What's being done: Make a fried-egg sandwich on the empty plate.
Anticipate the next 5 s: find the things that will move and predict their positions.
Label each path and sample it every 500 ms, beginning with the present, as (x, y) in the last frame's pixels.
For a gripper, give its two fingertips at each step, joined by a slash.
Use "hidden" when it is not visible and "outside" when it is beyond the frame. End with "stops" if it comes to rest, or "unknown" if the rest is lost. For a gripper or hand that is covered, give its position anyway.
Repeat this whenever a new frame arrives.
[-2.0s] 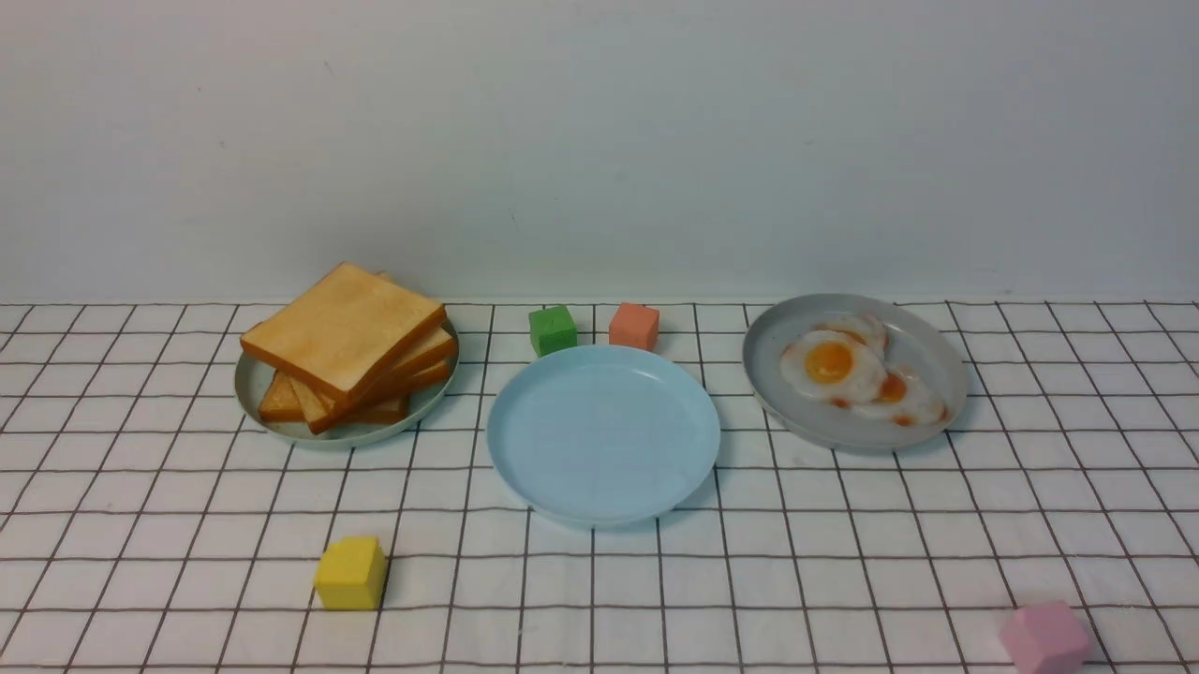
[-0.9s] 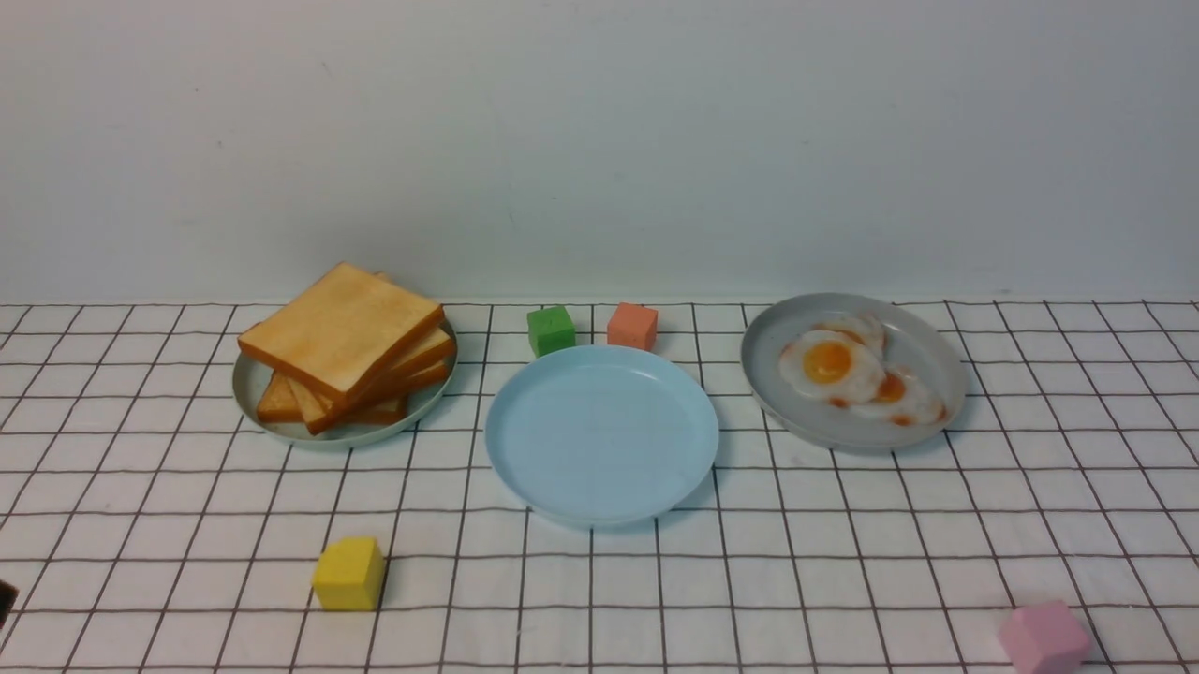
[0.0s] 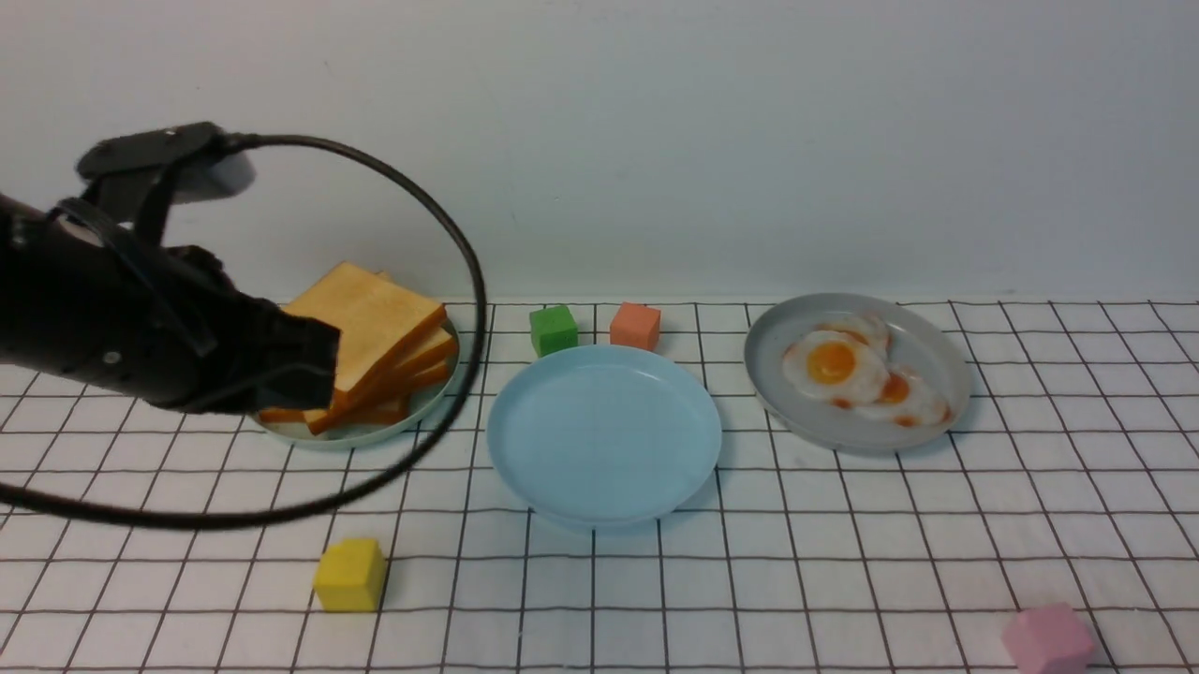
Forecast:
toast slice: (343, 330) (343, 330) (343, 330) (343, 330) (344, 297) (541, 381) (581, 406) (598, 431) stops
robot's left gripper: (323, 390)/(323, 390) (359, 357)/(359, 357) (359, 310)/(411, 325) (368, 345)/(401, 359) (373, 282)/(381, 286) (603, 372)/(610, 377) (611, 379)/(651, 405) (667, 296)/(688, 305) (405, 435)/(405, 435) (344, 427)/(344, 427) (341, 414)/(341, 414)
robot's right gripper: outside outside outside outside outside outside outside (1075, 512)/(1087, 504) (939, 372)/(954, 369) (845, 353)/(894, 352) (833, 363)/(881, 361)

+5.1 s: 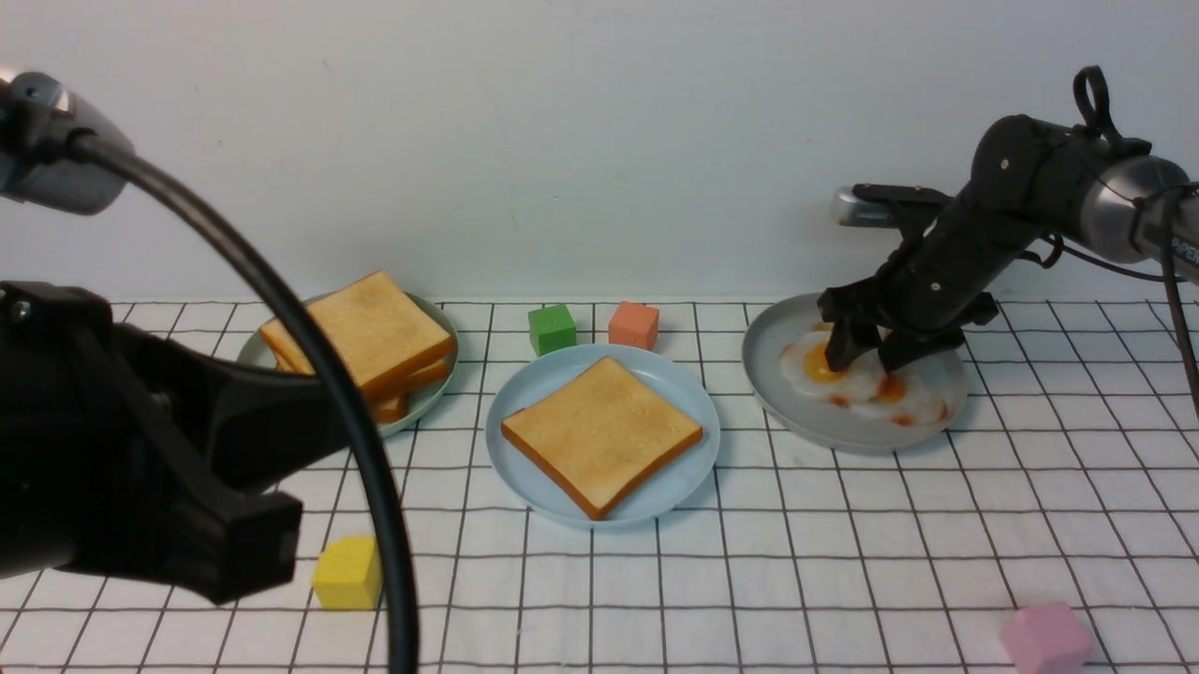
fried egg: (832, 365) (826, 362) (735, 366) (612, 382) (600, 411) (618, 431) stops
toast slice: (358, 344) (358, 344) (358, 344) (358, 344) (358, 344) (358, 344) (358, 344) (358, 344) (356, 344) (369, 345) (479, 356)
robot's left gripper: (341, 412)/(341, 412) (341, 407)/(342, 407) (330, 397)/(330, 397) (329, 394)/(329, 394) (332, 397)/(332, 397) (391, 471)/(392, 471) (357, 365)/(357, 365) (350, 334)/(385, 348) (356, 371)/(401, 395) (363, 373)/(373, 380) (386, 299)/(395, 305)
robot's right gripper: (832, 363)/(880, 362) (846, 358)/(861, 358) (842, 305)/(849, 305) (613, 360)/(621, 361) (608, 380)/(627, 385) (718, 335)/(770, 332) (959, 330)/(964, 329) (967, 533)/(973, 526) (971, 537)/(980, 528) (972, 543)/(984, 533) (1065, 523)/(1078, 510)

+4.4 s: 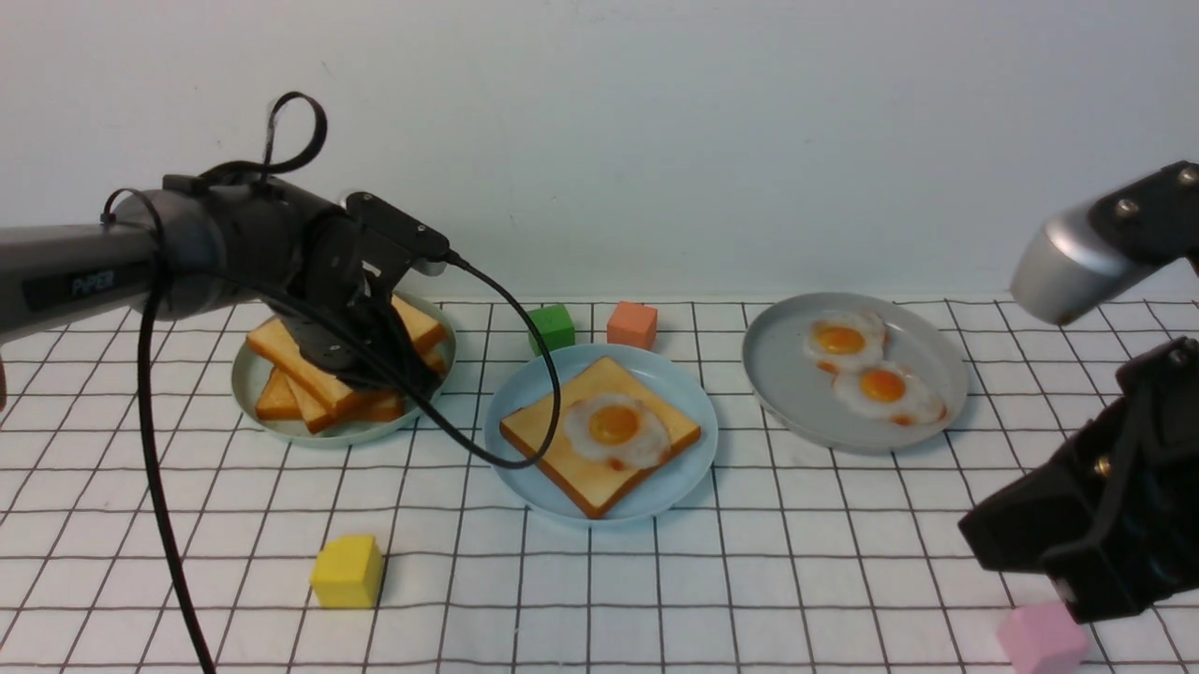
toast slice: (347, 343) (457, 354) (567, 364) (607, 390) (601, 410) stops
robot's left gripper: (365, 374)/(375, 381) (350, 297)/(359, 303) (588, 394)/(595, 401) (621, 422)/(627, 429) (618, 435)/(637, 453) (596, 362)/(646, 387) (374, 384)/(375, 384) (252, 600)/(252, 601) (260, 672)/(261, 672) stops
robot's right gripper: (971, 539)/(981, 529) (1019, 531)/(1031, 519) outside outside outside outside outside outside outside outside outside

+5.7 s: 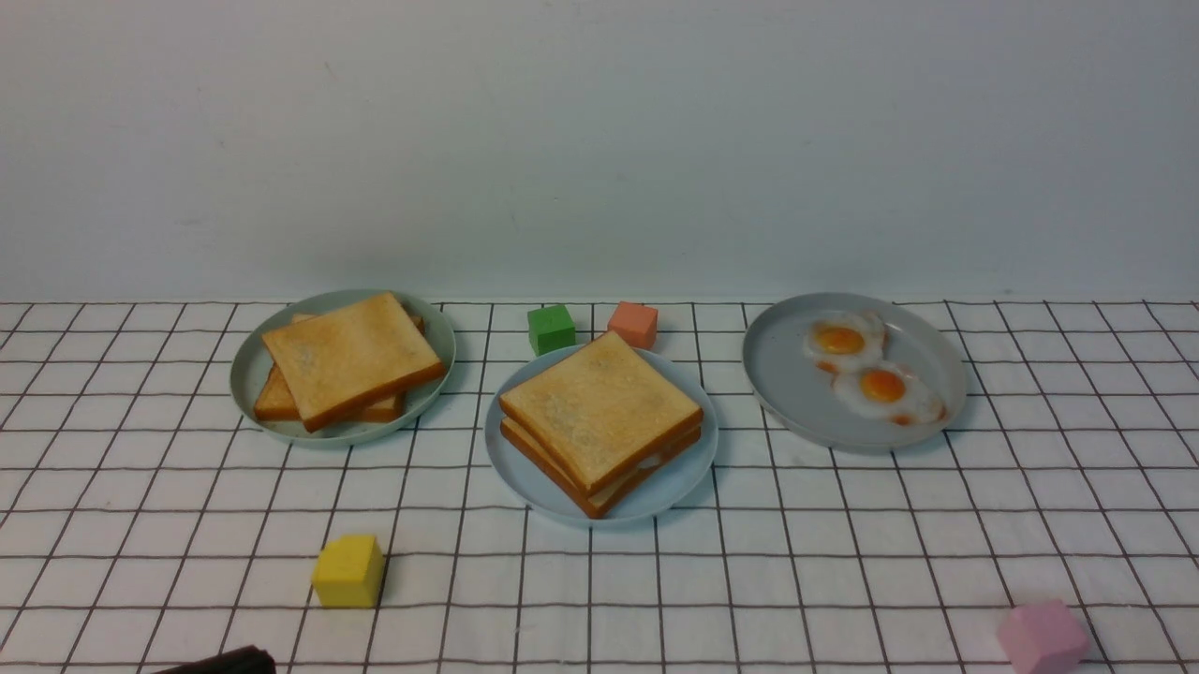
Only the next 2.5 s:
robot's left gripper: outside (92, 626)/(92, 626) outside stops

